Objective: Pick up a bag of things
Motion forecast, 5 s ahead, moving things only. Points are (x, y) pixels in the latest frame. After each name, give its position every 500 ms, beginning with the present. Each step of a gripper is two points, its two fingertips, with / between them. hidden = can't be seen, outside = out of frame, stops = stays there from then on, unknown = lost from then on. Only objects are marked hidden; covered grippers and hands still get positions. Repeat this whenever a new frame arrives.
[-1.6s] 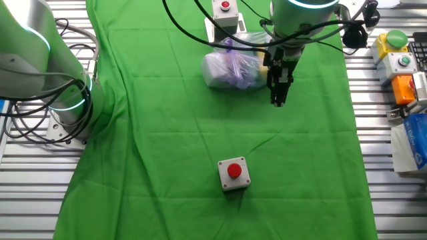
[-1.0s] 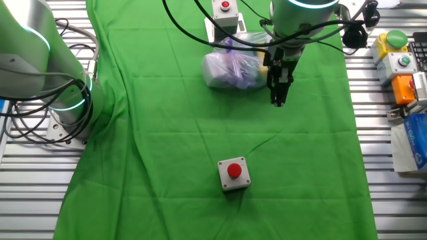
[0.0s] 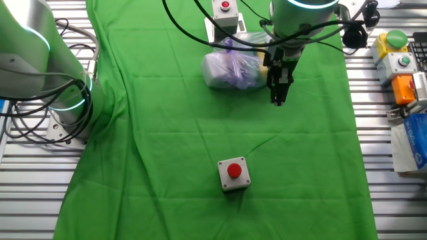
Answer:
gripper: (271, 67)/(275, 102) (271, 77)/(273, 96) (271, 86)/(271, 87) (271, 87)/(271, 87) (272, 87)/(272, 87) (271, 87)/(271, 87) (271, 87)/(271, 87) (271, 86)/(271, 86) (271, 87)/(271, 87) (271, 86)/(271, 86) (255, 64)/(255, 64)

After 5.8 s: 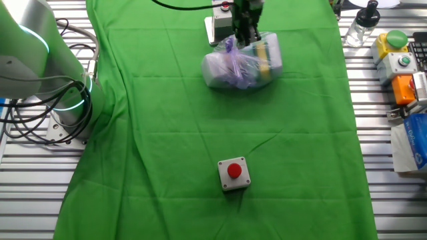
gripper: (241, 47)/(241, 47) (239, 47)/(239, 47) (239, 47)/(239, 47) (237, 43)/(237, 43) (231, 36)/(234, 39) (219, 29)/(232, 43) (217, 29)/(235, 44) (219, 36)/(232, 46) (217, 41)/(230, 51) stops

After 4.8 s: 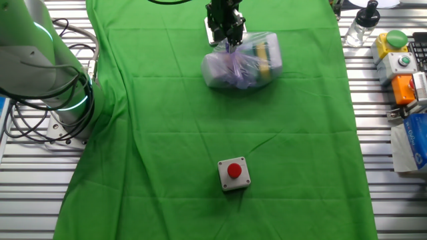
gripper: (218, 40)/(231, 50) (220, 40)/(233, 50) (222, 40)/(232, 48) (222, 42)/(231, 48) (223, 44)/(229, 48) (224, 44)/(229, 48) (224, 42)/(233, 48) (224, 42)/(233, 48) (224, 42)/(233, 48) (228, 44)/(229, 45) (229, 41)/(229, 42)

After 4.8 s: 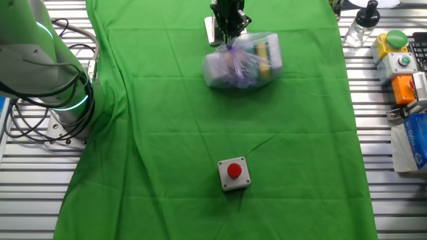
purple translucent plastic bag of items: (243, 61) (244, 62) (246, 59) (238, 63) (224, 63) (230, 49) (229, 40) (234, 32) (233, 33) (232, 30) (235, 33)
gripper: (229, 42)/(229, 43) (227, 34)/(228, 35) (226, 26)/(227, 27) (225, 23)/(226, 24) (224, 14)/(225, 15) (221, 1)/(222, 2) outside outside stops

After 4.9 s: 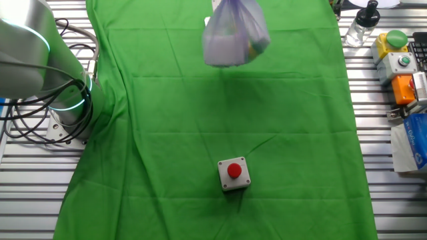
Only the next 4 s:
purple translucent plastic bag of items: (236, 33) (234, 33) (236, 37) (240, 39) (246, 38) (248, 37) (244, 38) (244, 37) (250, 36)

